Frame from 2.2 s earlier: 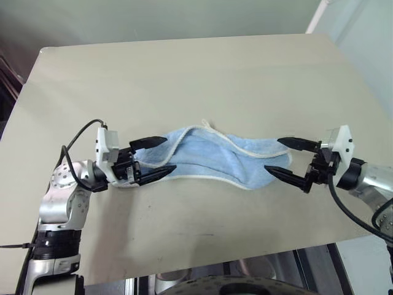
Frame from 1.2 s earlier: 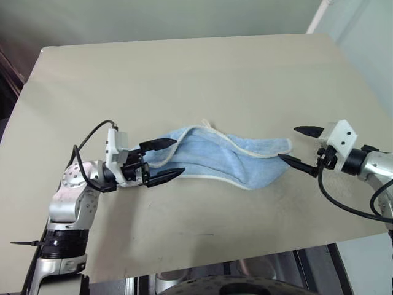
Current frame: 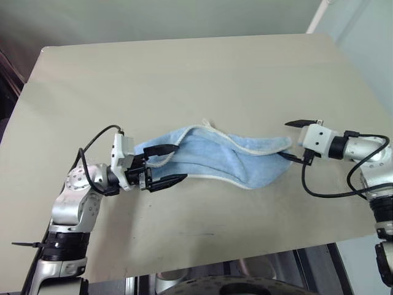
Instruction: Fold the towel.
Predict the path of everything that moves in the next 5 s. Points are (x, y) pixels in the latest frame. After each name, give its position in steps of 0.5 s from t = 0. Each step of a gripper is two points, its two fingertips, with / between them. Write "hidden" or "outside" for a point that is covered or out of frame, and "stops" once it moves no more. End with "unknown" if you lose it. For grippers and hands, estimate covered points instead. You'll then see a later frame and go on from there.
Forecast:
light blue towel: (209, 158) (208, 158) (208, 158) (213, 154) (215, 151) (216, 151) (209, 145) (201, 115) (198, 54) (203, 70) (202, 128)
left gripper: (179, 147)/(188, 175) (170, 142)/(180, 170) (159, 136)/(171, 162) (155, 145)/(164, 172) (154, 149)/(162, 178) (155, 158)/(158, 172) (146, 137)/(146, 139) (122, 71)/(123, 73) (100, 17)/(102, 18) (112, 52)/(113, 53) (118, 121)/(118, 123)
right gripper: (284, 124)/(277, 152) (278, 130)/(274, 149) (271, 135)/(271, 142) (267, 109)/(265, 116) (268, 99)/(265, 105) (269, 99)/(266, 106) (280, 93)/(276, 99) (297, 66)/(291, 73) (306, 22)/(301, 26) (311, 56)/(307, 59) (303, 137)/(298, 143)

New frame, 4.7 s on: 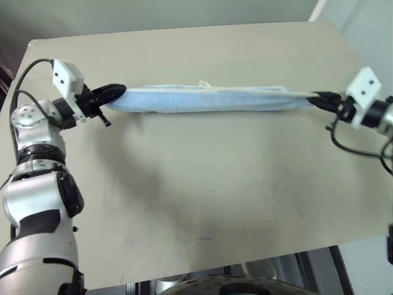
light blue towel: (208, 100) (198, 146) (199, 151) (200, 156) (201, 151) (203, 150) stops
left gripper: (126, 87)/(127, 89) (113, 144)/(113, 146) (116, 149)/(116, 151) (120, 154)/(120, 156) (128, 136)/(128, 138) (140, 126)/(144, 133) (152, 117)/(162, 131) (173, 123)/(184, 143) (185, 130)/(195, 153) (195, 137)/(203, 162) (193, 135)/(201, 160)
right gripper: (311, 93)/(306, 98) (297, 167)/(292, 173) (296, 156)/(294, 162) (295, 146)/(295, 151) (287, 132)/(285, 137) (289, 132)/(286, 133) (292, 134)/(290, 132) (295, 145)/(292, 139) (292, 154)/(289, 142) (288, 159)/(286, 143) (287, 157)/(284, 148)

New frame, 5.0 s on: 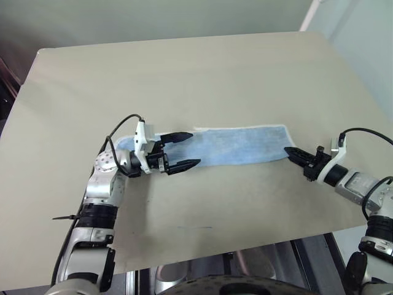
light blue towel: (203, 147) (222, 153) (219, 153) (211, 153) (204, 153) (202, 154) stops
left gripper: (193, 135)/(201, 160) (196, 133)/(203, 159) (198, 130)/(206, 155) (200, 129)/(208, 154) (201, 129)/(209, 154) (200, 123)/(209, 147) (209, 121)/(217, 142) (224, 138)/(227, 146) (232, 161)/(232, 163) (233, 167)/(233, 169) (220, 118)/(220, 120)
right gripper: (287, 157)/(284, 148) (311, 169)/(308, 161) (296, 152)/(292, 146) (263, 152)/(259, 148) (234, 159)/(231, 157) (234, 157)/(227, 157) (242, 142)/(232, 144) (246, 128)/(241, 130) (238, 136)/(237, 137) (233, 143)/(231, 144) (239, 127)/(237, 130)

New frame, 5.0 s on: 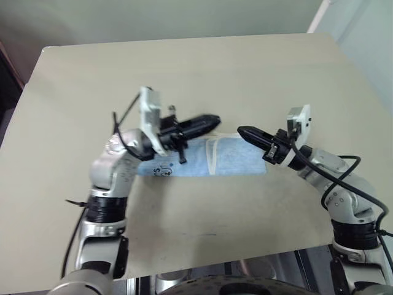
light blue towel: (200, 155) (198, 156) (196, 157) (193, 155) (193, 152) (193, 152) (194, 154) (205, 150) (225, 150) (230, 154) (233, 154)
left gripper: (220, 118)/(220, 120) (128, 124)/(144, 127) (112, 180)/(121, 171) (131, 182)/(139, 168) (133, 172)/(139, 155) (136, 169)/(141, 153) (138, 161)/(142, 153) (163, 137)/(167, 134) (221, 141)/(224, 140) (247, 154)/(252, 151) (243, 144)/(256, 135)
right gripper: (239, 127)/(237, 130) (232, 134)/(220, 155) (222, 124)/(211, 141) (228, 124)/(215, 137) (232, 120)/(218, 132) (237, 119)/(222, 131) (239, 121)/(223, 132) (251, 122)/(236, 135) (272, 119)/(253, 130) (287, 121)/(266, 131) (284, 121)/(265, 129)

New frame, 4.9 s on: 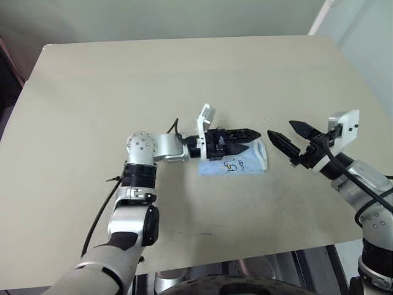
light blue towel: (232, 154) (235, 155) (236, 155) (235, 155) (235, 155) (235, 155) (235, 155) (235, 155) (228, 153) (231, 150) (256, 131)
left gripper: (249, 147)/(262, 135) (219, 128)/(234, 135) (214, 127)/(227, 145) (224, 143)/(231, 154) (233, 159)/(234, 162) (231, 151)/(235, 160) (221, 135)/(231, 154) (203, 141)/(214, 162) (203, 142)/(215, 163) (206, 142)/(218, 163) (212, 142)/(224, 163)
right gripper: (289, 121)/(267, 130) (264, 122)/(256, 125) (244, 128)/(242, 129) (240, 136)/(239, 138) (237, 145)/(235, 146) (248, 136)/(241, 140) (270, 128)/(259, 133) (264, 156)/(258, 155) (246, 159)/(242, 159) (247, 154)/(244, 153) (272, 134)/(268, 131)

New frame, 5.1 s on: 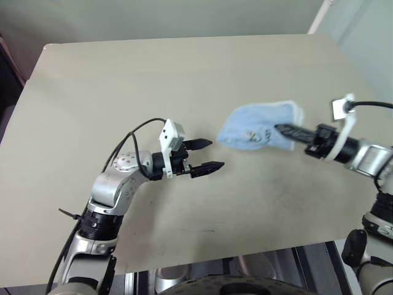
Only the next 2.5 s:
light blue towel: (262, 126) (304, 130) (346, 135) (364, 138) stops
left gripper: (213, 142)/(225, 163) (219, 142)/(230, 164) (224, 143)/(235, 164) (226, 144)/(237, 165) (215, 127)/(228, 146) (207, 117)/(221, 139)
right gripper: (278, 129)/(274, 126) (314, 137)/(312, 133) (350, 145)/(351, 140) (372, 149)/(374, 141) outside (292, 120)/(272, 139)

